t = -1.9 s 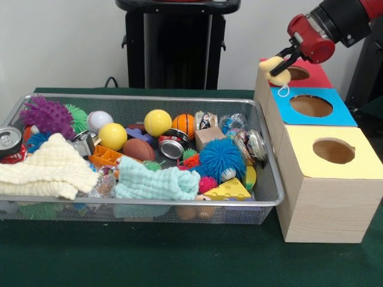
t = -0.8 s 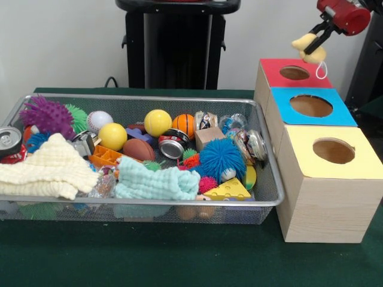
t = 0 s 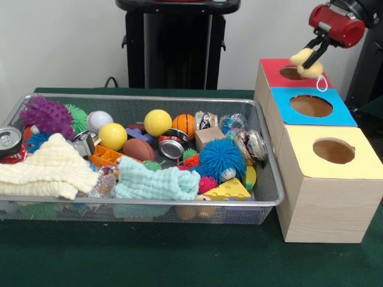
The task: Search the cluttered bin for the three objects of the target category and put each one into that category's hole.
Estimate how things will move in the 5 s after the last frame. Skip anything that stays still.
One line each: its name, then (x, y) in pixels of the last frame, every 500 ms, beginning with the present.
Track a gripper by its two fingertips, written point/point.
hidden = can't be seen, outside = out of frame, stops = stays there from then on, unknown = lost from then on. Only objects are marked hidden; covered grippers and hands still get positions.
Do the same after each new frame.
yellow plush duck: (307, 63) (290, 67) (293, 65) (295, 63) (287, 68) (286, 70) (287, 71) stops
gripper: (299, 61)/(297, 60) (282, 66)/(281, 64) (281, 63)/(280, 61) (287, 61)/(285, 60) (279, 67)/(277, 65) (278, 68)/(276, 67) (280, 70)/(278, 68) (280, 70)/(279, 68) (285, 73)/(278, 63) (287, 75)/(280, 65) (287, 75)/(281, 66)

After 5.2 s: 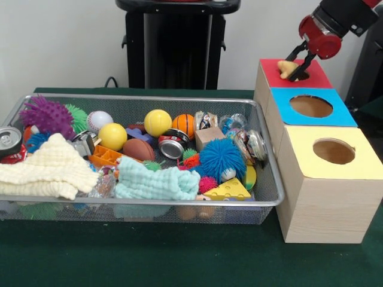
yellow plush duck: (290, 71) (296, 71) (296, 72) (297, 72) (298, 71) (303, 69) hidden hidden hidden hidden hidden
gripper: (288, 76)/(282, 66) (295, 76)/(290, 66) (297, 76)/(293, 67) (297, 77)/(292, 67) (300, 76)/(295, 66) (313, 69)/(307, 60) (325, 73)/(318, 65) (329, 85)/(320, 77) (322, 79)/(322, 79) (322, 78)/(322, 78) (325, 51)/(325, 51)

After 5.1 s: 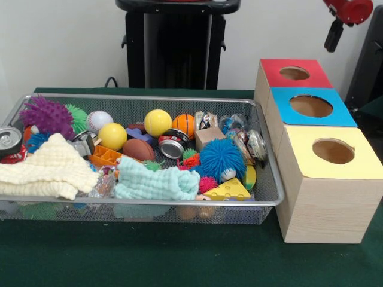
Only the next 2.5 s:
gripper: (325, 47)/(325, 47) (315, 46)/(315, 46) (272, 65)/(272, 65) (221, 78)/(221, 78) (213, 91)/(213, 91) (220, 102)/(220, 102)

